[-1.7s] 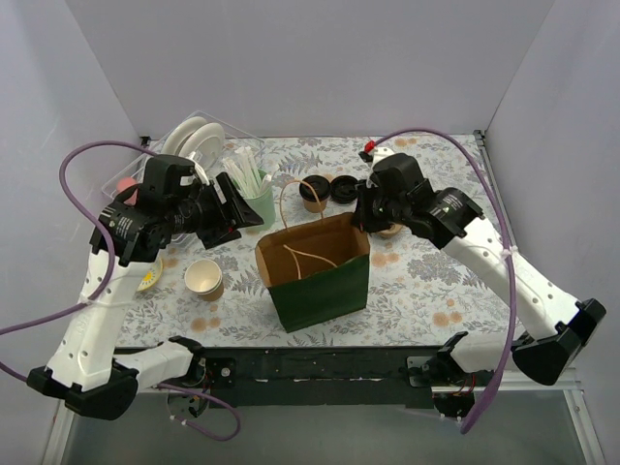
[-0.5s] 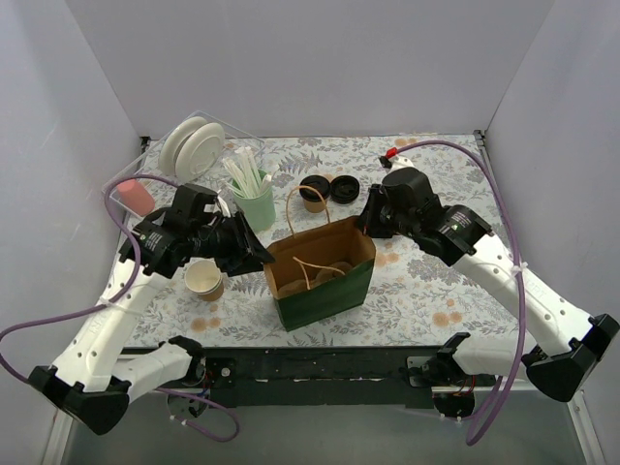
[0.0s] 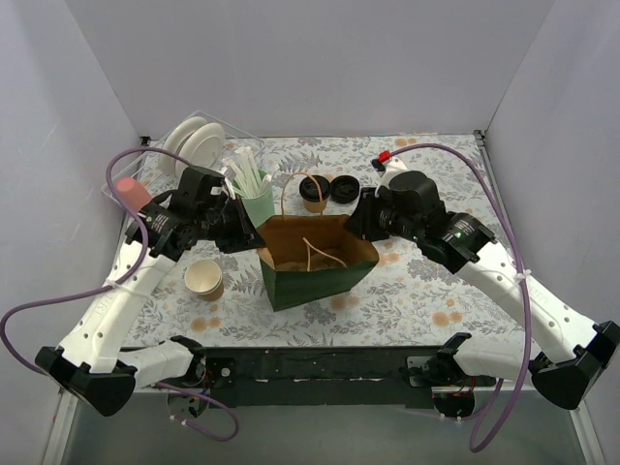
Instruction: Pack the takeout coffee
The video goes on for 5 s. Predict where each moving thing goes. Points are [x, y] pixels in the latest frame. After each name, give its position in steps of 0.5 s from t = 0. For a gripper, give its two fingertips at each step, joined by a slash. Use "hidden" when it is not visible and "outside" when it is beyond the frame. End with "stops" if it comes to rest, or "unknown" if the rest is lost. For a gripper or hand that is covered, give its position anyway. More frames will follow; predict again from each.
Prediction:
green paper bag: [316, 260] [309, 260] [297, 274] [300, 272] [301, 277] [300, 280] [300, 284] [299, 285] [299, 285] [299, 286] [304, 271]
brown coffee cup with black lid: [314, 193] [314, 193] [314, 193] [314, 193] [314, 193] [314, 193] [314, 193] [313, 192] [315, 191] [318, 188] [338, 168]
cardboard cup carrier: [310, 272] [301, 268] hidden [296, 269] [297, 273] [299, 276] [299, 279] [298, 280] [298, 280] [298, 277] [301, 271]
robot's left gripper: [264, 243]/[266, 243] [256, 241]/[258, 241] [250, 253]/[252, 253] [251, 259]/[253, 259] [251, 269]/[252, 269] [251, 274]/[253, 275] [250, 277]/[251, 277] [250, 278]/[251, 278] [250, 277]/[251, 278] [251, 274]/[252, 274] [256, 259]/[258, 259]
robot's right gripper: [344, 225]/[350, 223] [337, 202]/[364, 190] [347, 191]/[378, 180] [346, 191]/[372, 185] [315, 177]/[340, 163] [302, 186]/[322, 170] [302, 187]/[322, 170] [303, 190]/[320, 177] [305, 189]/[323, 175] [308, 186]/[326, 172] [317, 157]/[338, 141]

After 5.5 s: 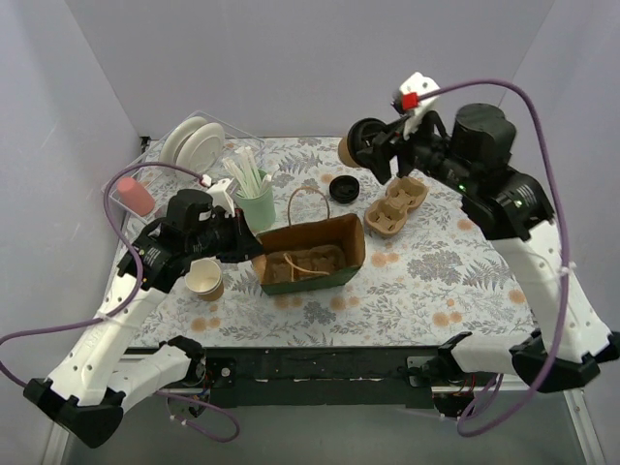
green paper bag: [309, 255] [307, 249] [306, 247] [308, 247] [313, 247] [313, 252] [311, 264] [310, 268] [312, 269] stops
brown coffee cup with black lid: [360, 144] [358, 161] [349, 180] [333, 207] [327, 228] hidden hidden hidden hidden hidden hidden
robot's left gripper: [262, 248]/[265, 248] [247, 235]/[266, 232] [247, 234]/[257, 230] [257, 231]/[258, 231] [269, 231]/[270, 231] [269, 236]/[270, 237] [267, 251]/[268, 252] [269, 259]/[270, 260] [270, 256]/[272, 259] [252, 254]/[270, 262] [258, 273]/[271, 274]
robot's right gripper: [359, 151]/[385, 127] [367, 179]/[390, 152] [355, 185]/[374, 156] [334, 220]/[346, 190] [323, 247]/[332, 216] [317, 276]/[320, 243] [319, 286]/[322, 255] [312, 285]/[313, 255] [319, 282]/[317, 253] [316, 287]/[316, 258] [317, 289]/[318, 260]

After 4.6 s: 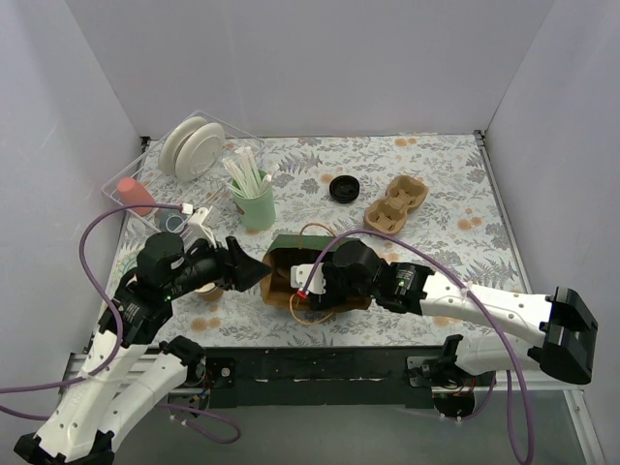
green paper bag: [315, 272] [314, 272] [312, 270] [312, 273] [310, 271] [309, 269] [309, 266] [306, 264] [304, 261] stops
robot's left gripper: [254, 262]/[271, 266] [259, 274]/[270, 275] [264, 277]/[266, 277] [265, 278]/[266, 278] [263, 280]/[265, 280] stops
robot's right gripper: [316, 288]/[316, 260] [316, 287]/[317, 259] [311, 286]/[312, 258] [311, 291]/[310, 263] [313, 286]/[314, 257] [327, 287]/[327, 259] [329, 285]/[329, 257] [325, 280]/[324, 253] [319, 277]/[317, 250] [310, 271]/[310, 244] [311, 261]/[312, 235]

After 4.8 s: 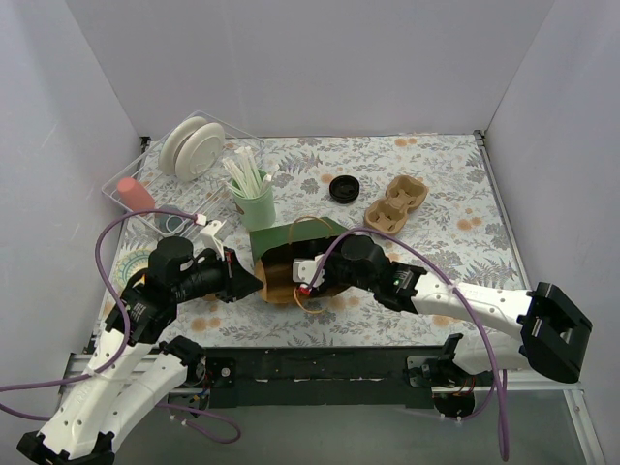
robot's right gripper: [309, 264]/[310, 237] [314, 264]/[315, 237] [314, 267]/[315, 241] [313, 264]/[314, 239] [312, 262]/[312, 237] [312, 261]/[312, 236] [315, 264]/[315, 232] [318, 265]/[316, 233] [319, 269]/[317, 235] [322, 270]/[320, 236] [324, 272]/[323, 238]

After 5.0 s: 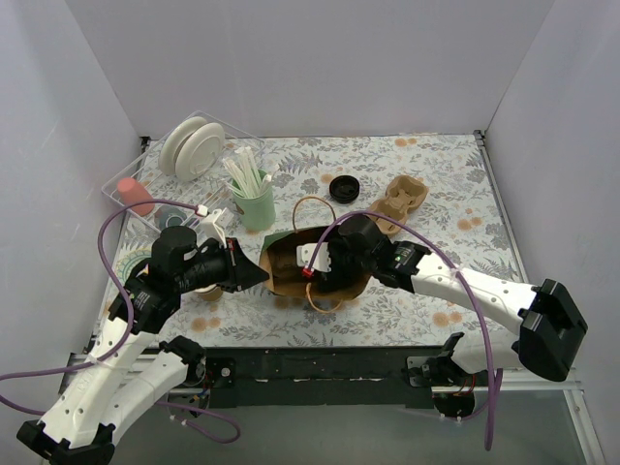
green paper bag: [314, 261] [314, 257] [314, 253] [312, 248] [310, 244] [307, 239] [304, 232] [303, 229] stops
robot's left gripper: [268, 273]/[269, 274] [269, 273]/[270, 273] [270, 272]/[271, 272] [271, 269]/[272, 269] [266, 259]/[272, 258] [254, 250]/[269, 249] [240, 237]/[266, 236] [220, 201]/[250, 196] [213, 180]/[241, 170] [209, 184]/[230, 171] [219, 182]/[226, 178]
robot's right gripper: [324, 272]/[323, 238] [325, 270]/[325, 238] [324, 259]/[325, 228] [325, 253]/[328, 227] [325, 239]/[329, 214] [323, 224]/[330, 200] [324, 208]/[334, 184] [334, 198]/[347, 174] [335, 201]/[360, 172] [357, 231]/[385, 203] [358, 231]/[387, 204]

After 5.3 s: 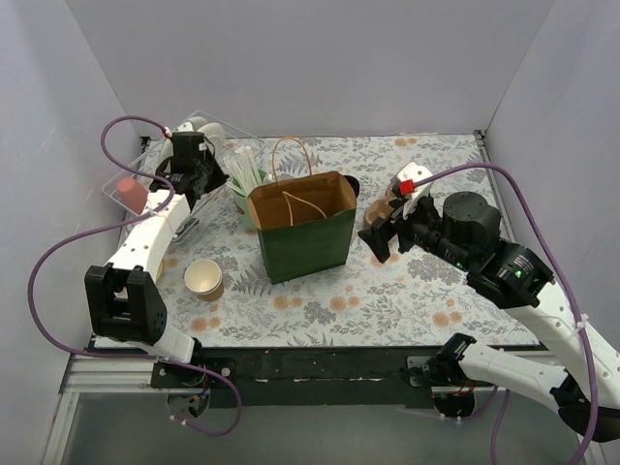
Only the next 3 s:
white wrapped straw: [242, 190] [233, 163] [243, 152] [274, 188] [267, 211] [262, 225] [262, 225]
robot's left gripper: [221, 177]/[222, 176] [203, 152]/[205, 151] [205, 122]/[207, 122] [238, 172]/[240, 172] [245, 188]/[253, 185] [227, 178]/[255, 174] [222, 206]/[248, 210]
robot's right gripper: [359, 230]/[388, 203] [355, 221]/[384, 192] [349, 201]/[380, 172] [349, 199]/[381, 170] [361, 206]/[394, 180] [360, 212]/[395, 200] [361, 207]/[395, 200]

